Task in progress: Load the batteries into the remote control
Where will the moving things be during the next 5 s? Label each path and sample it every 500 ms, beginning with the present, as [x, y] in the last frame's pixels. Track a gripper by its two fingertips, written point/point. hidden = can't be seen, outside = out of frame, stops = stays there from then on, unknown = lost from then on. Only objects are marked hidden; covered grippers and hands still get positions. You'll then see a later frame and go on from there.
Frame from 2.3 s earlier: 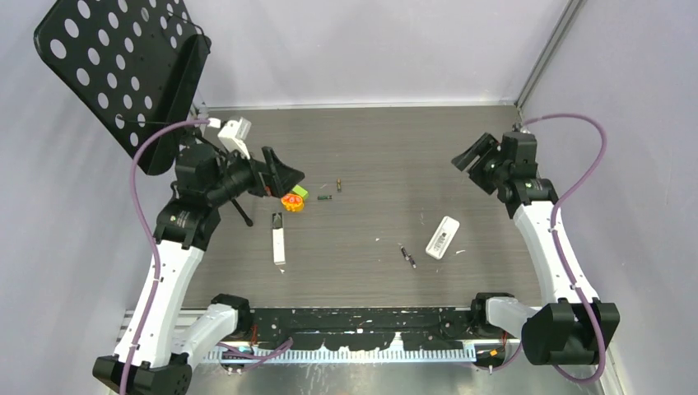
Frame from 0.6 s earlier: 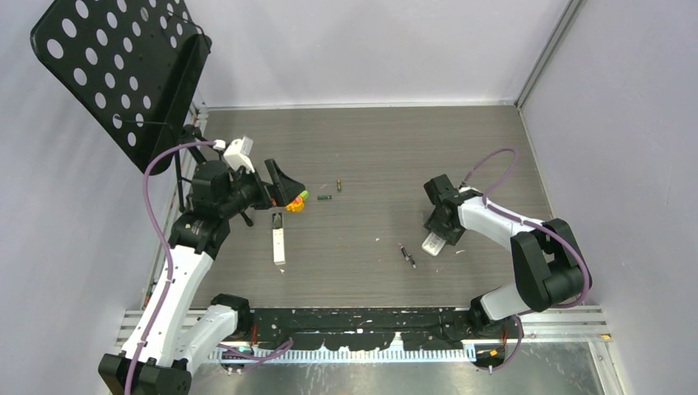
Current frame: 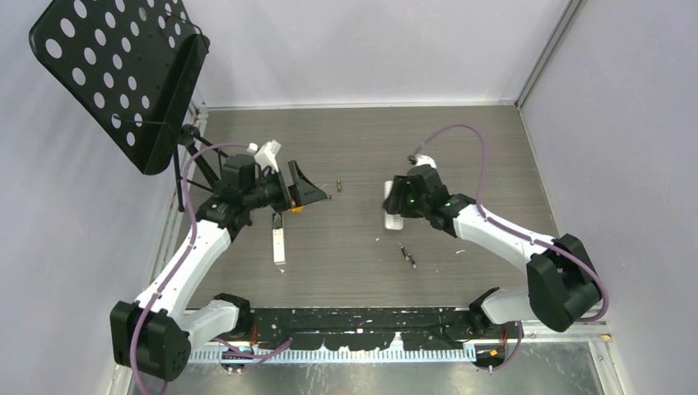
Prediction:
white remote control: [393, 205] [352, 220] [343, 225] [340, 222] [347, 220] [345, 222] [342, 226] stops
white battery cover: [393, 212] [356, 227] [348, 231] [345, 228] [353, 223] [351, 225] [348, 228] [347, 227] stops
robot's left gripper: [306, 200]/[325, 194] [322, 210]/[336, 201] [333, 216]/[338, 213] [332, 217]/[336, 215] [341, 211]/[344, 209] [336, 219]/[340, 217] stops
robot's right gripper: [385, 205]/[400, 207] [342, 226]/[353, 217] [335, 230]/[345, 220] [335, 226]/[355, 215] [359, 213]/[364, 216] [359, 214]/[368, 223] [355, 222]/[363, 231] [353, 227]/[361, 235] [355, 230]/[359, 234] stops

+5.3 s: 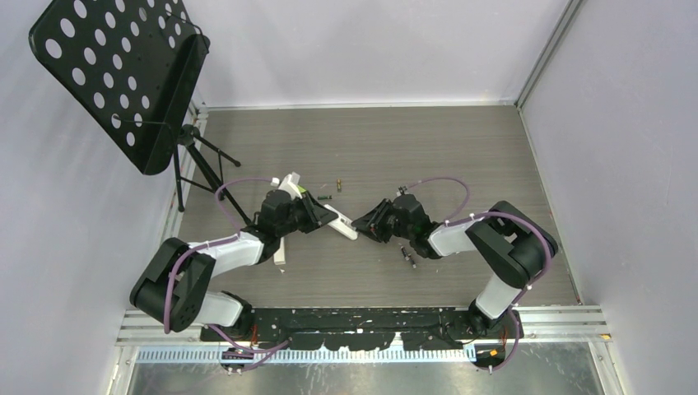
white remote control: [339, 222] [341, 220] [342, 218] [342, 218] [341, 218] [341, 217] [341, 215] [337, 214] [350, 230] [361, 237] [358, 232]
white battery cover: [345, 223] [346, 222] [348, 220] [347, 220] [347, 219] [347, 218] [350, 218] [373, 229] hidden hidden hidden
robot's left gripper: [333, 217]/[336, 215] [332, 214]/[336, 212] [334, 215]/[339, 213] [334, 215]/[339, 214] [336, 215]/[340, 213] [335, 214]/[340, 213] [335, 212]/[340, 211] [330, 208]/[336, 208] [348, 230]/[352, 232] [360, 233]/[361, 236] [360, 220]/[364, 230]
robot's right gripper: [352, 223]/[356, 228] [350, 220]/[353, 224] [347, 208]/[349, 210] [355, 220]/[363, 227] [353, 220]/[359, 225] [353, 219]/[358, 224] [358, 217]/[362, 221] [381, 220]/[390, 226] [358, 227]/[375, 221] [359, 250]/[363, 243] [357, 245]/[359, 242]

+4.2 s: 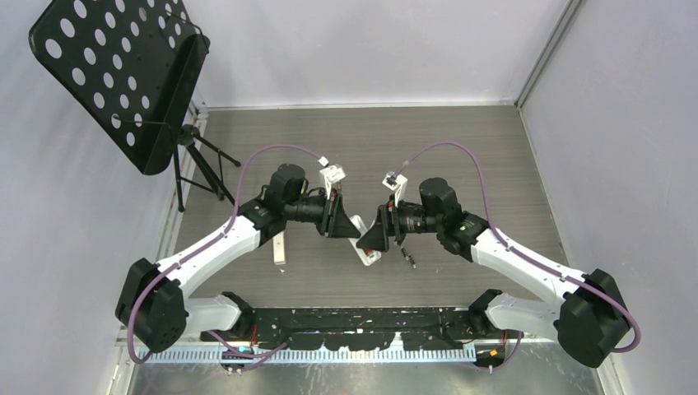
white remote control: [362, 240] [359, 235] [356, 227] [349, 219] [338, 218] [322, 224] stops
robot's left gripper: [357, 231]/[360, 233] [357, 237]/[359, 240] [363, 207]/[368, 213] [366, 196]/[366, 196] [339, 195]/[344, 195] [327, 202]/[332, 202] stops
robot's right gripper: [357, 243]/[368, 233] [360, 253]/[361, 249] [353, 228]/[354, 226] [351, 218]/[353, 216] [366, 209]/[380, 209] [401, 240]/[414, 239] [410, 255]/[418, 254] [409, 255]/[413, 255] [405, 253]/[418, 253] [409, 259]/[419, 259] [423, 247]/[424, 247]

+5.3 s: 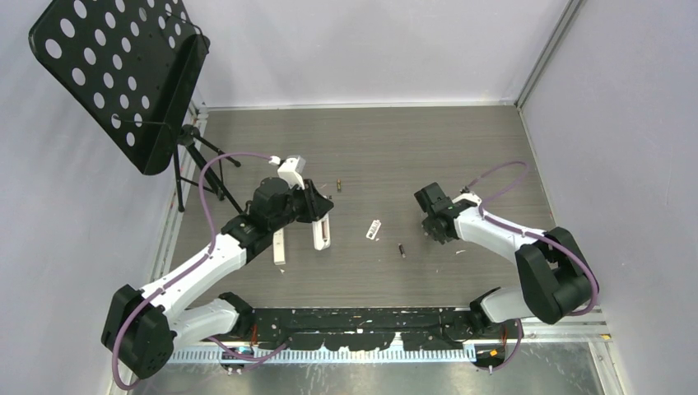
white remote control: [321, 225] [321, 225] [317, 227] [313, 225] [310, 222] [308, 223] [305, 223] [305, 223] [309, 221] [322, 213] [334, 205]
small black battery: hidden [423, 224] [423, 224] [423, 224] hidden hidden [423, 224] hidden hidden hidden [345, 208]
robot's left gripper: [326, 203]/[331, 203] [325, 202]/[331, 203] [322, 204]/[328, 204] [318, 204]/[324, 204] [316, 198]/[322, 199] [311, 200]/[317, 200] [308, 198]/[314, 198] [308, 198]/[314, 198] [310, 199]/[315, 199] [328, 188]/[333, 187] [339, 182]/[342, 182]
robot's right gripper: [433, 230]/[433, 230] [424, 212]/[430, 228] [416, 185]/[440, 191] [418, 208]/[436, 197] [426, 233]/[438, 214] [423, 231]/[433, 211] [422, 223]/[427, 212] [428, 223]/[429, 221] [416, 205]/[417, 205] [364, 191]/[364, 191] [346, 205]/[346, 205]

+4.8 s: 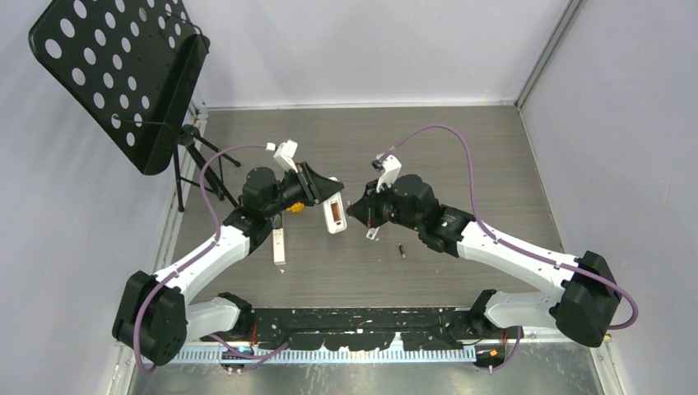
white remote control: [333, 205] [335, 204] [335, 207] [333, 209] [332, 210] [330, 200] [329, 189] [331, 184] [333, 181] stops
small black battery: [349, 207] [339, 209] [337, 211] [335, 212] [334, 213] [333, 204] [332, 192] [334, 186] [336, 183] stops
robot's left gripper: [338, 184]/[341, 184] [338, 183]/[342, 182] [337, 187]/[341, 185] [335, 189]/[339, 187] [335, 191]/[338, 188] [332, 183]/[336, 180] [327, 163]/[331, 160] [328, 161]/[332, 158] [331, 159]/[334, 156] stops
robot's right gripper: [350, 209]/[350, 209] [340, 206]/[340, 206] [337, 204]/[338, 204] [335, 212]/[338, 210] [336, 214]/[344, 209] [346, 197]/[371, 196] [353, 176]/[359, 197] [339, 172]/[339, 194] [336, 168]/[335, 190] [332, 167]/[330, 189] [330, 168]/[328, 185]

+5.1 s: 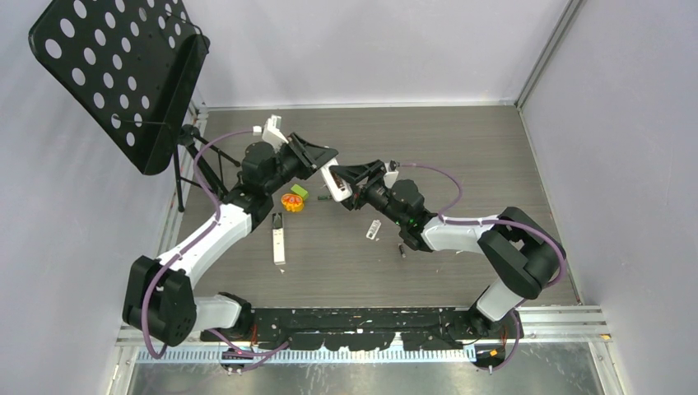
white remote control: [335, 177] [333, 176] [328, 178] [324, 185] [323, 188] [322, 190] [321, 192] [318, 196] [322, 204] stops
small black battery: [338, 180] [337, 179] [331, 182] [326, 191] [324, 195] [323, 196] [322, 198] [320, 202] [323, 212] stops
robot's left gripper: [333, 154]/[336, 151] [330, 152]/[333, 149] [327, 155]/[330, 151] [326, 162]/[330, 161] [328, 166]/[331, 165] [328, 168]/[331, 167] [327, 169]/[331, 168] [320, 174]/[325, 174] [328, 182]/[331, 183] stops
robot's right gripper: [330, 168]/[327, 184] [329, 168]/[326, 178] [334, 169]/[330, 185] [331, 186]/[334, 193] [328, 195]/[337, 195] [322, 195]/[335, 193] [325, 194]/[332, 192] [343, 195]/[361, 194] [385, 226]/[408, 224] [396, 242]/[408, 241] [399, 248]/[403, 248]

